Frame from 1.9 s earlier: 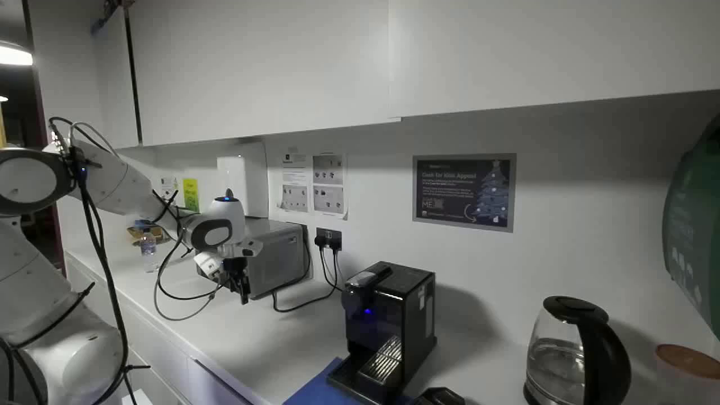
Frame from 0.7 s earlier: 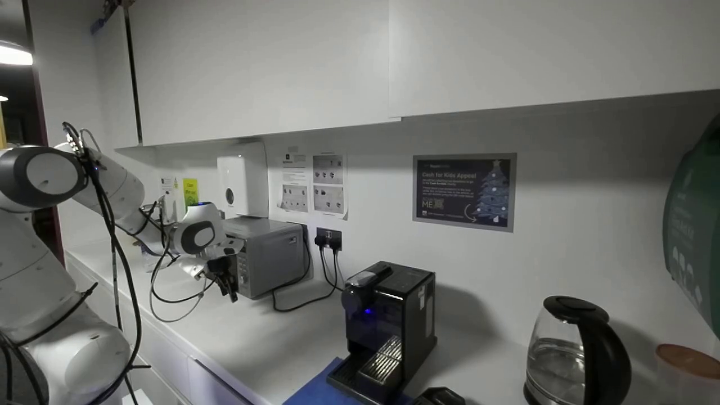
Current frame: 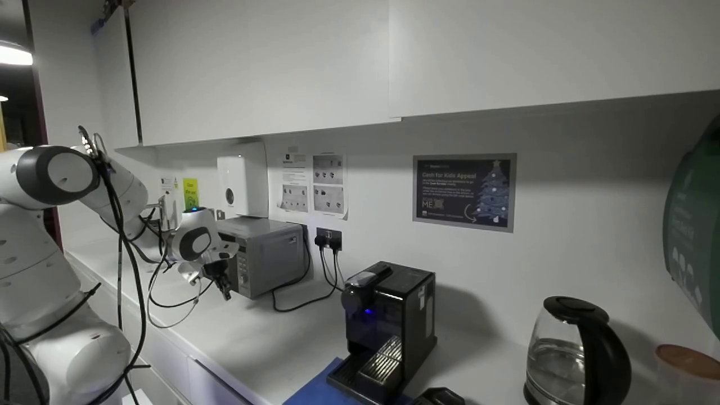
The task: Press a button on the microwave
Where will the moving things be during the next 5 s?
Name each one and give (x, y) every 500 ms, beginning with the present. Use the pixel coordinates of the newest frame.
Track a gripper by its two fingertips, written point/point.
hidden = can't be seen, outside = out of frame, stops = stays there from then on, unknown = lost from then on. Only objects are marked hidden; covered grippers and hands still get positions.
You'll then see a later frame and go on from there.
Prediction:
gripper: (229, 299)/(229, 299) (226, 298)/(226, 298) (226, 299)/(226, 299) (218, 305)/(218, 305) (217, 308)/(217, 308) (219, 305)/(218, 305) (225, 301)/(225, 301) (228, 301)/(227, 301) (229, 302)/(229, 302) (232, 303)/(231, 303) (235, 301)/(235, 301)

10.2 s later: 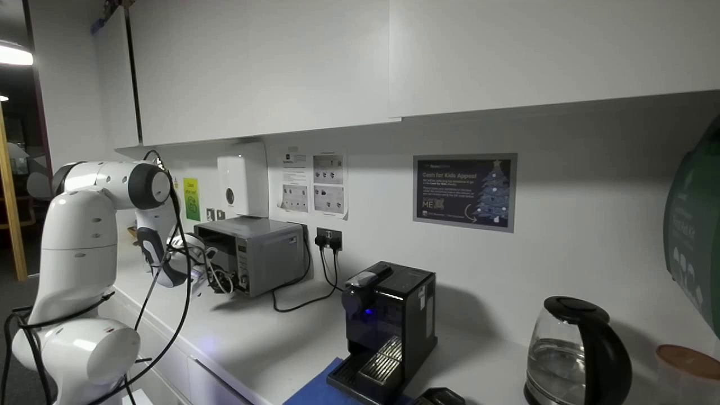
gripper: (244, 292)/(244, 292) (244, 291)/(243, 291) (244, 291)/(244, 291) (244, 291)/(244, 291) (245, 291)/(245, 291) (244, 291)/(244, 291) (238, 288)/(238, 289) (226, 291)/(225, 291) (206, 291)/(206, 291) (189, 289)/(189, 289) (174, 286)/(174, 286)

